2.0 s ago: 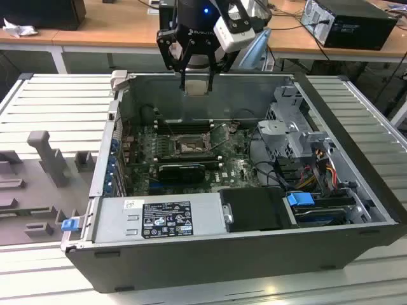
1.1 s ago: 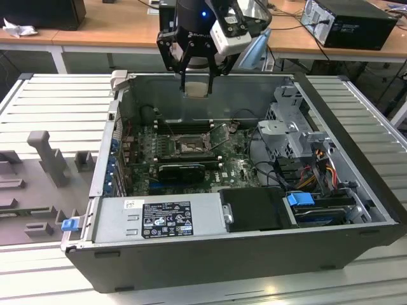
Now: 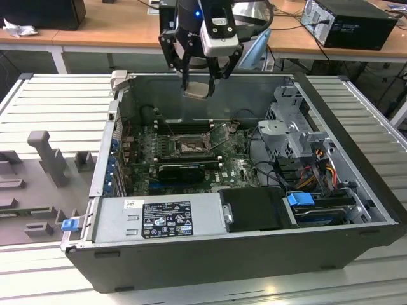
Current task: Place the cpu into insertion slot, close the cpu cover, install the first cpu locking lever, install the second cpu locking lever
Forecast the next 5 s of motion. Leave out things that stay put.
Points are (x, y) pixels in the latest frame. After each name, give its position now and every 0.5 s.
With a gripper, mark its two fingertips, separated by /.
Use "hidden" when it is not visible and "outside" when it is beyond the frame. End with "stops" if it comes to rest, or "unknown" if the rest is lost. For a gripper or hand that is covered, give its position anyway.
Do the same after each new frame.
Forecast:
gripper: (208, 103)/(186, 98) (209, 103)/(187, 98) (209, 104)/(188, 97) (209, 104)/(189, 97) (209, 105)/(189, 97) (210, 105)/(190, 97) (210, 106)/(191, 97) (210, 106)/(192, 97) stops

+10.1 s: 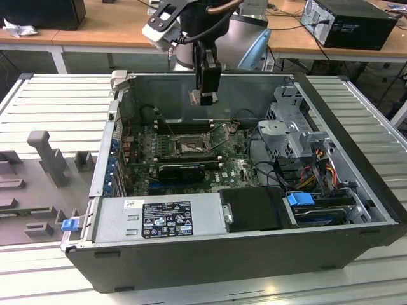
silver cpu chip: (203, 97) (203, 101) (203, 103) (202, 105) (202, 108) (201, 110) (201, 112) (201, 114) (201, 115) (201, 117) (201, 119)
gripper: (205, 114)/(201, 100) (204, 118)/(201, 104) (204, 120)/(200, 106) (204, 122)/(200, 108) (203, 124)/(200, 110) (203, 127)/(200, 112) (203, 128)/(200, 114) (203, 130)/(200, 116) (203, 131)/(199, 117) stops

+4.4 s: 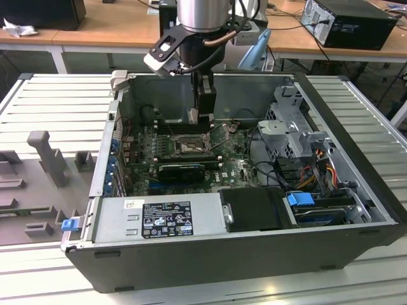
silver cpu chip: (201, 116) (201, 119) (200, 122) (200, 124) (199, 127) (199, 129) (199, 132) (198, 134) (198, 137) stops
gripper: (202, 133)/(199, 118) (202, 134)/(199, 120) (202, 136)/(199, 122) (202, 140)/(198, 126) (201, 142)/(198, 128) (200, 146)/(197, 132) (200, 149)/(197, 135) (200, 150)/(197, 136) (200, 153)/(197, 139) stops

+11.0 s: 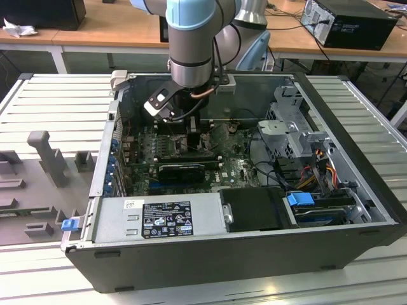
gripper: (192, 159)/(190, 143) (192, 154)/(191, 147) (191, 150)/(191, 150) (191, 149)/(191, 149) (193, 148)/(193, 148) (196, 146)/(196, 146) (196, 140)/(196, 140) (197, 137)/(197, 137) (202, 137)/(202, 136) (208, 136)/(208, 136) (213, 136)/(213, 136)

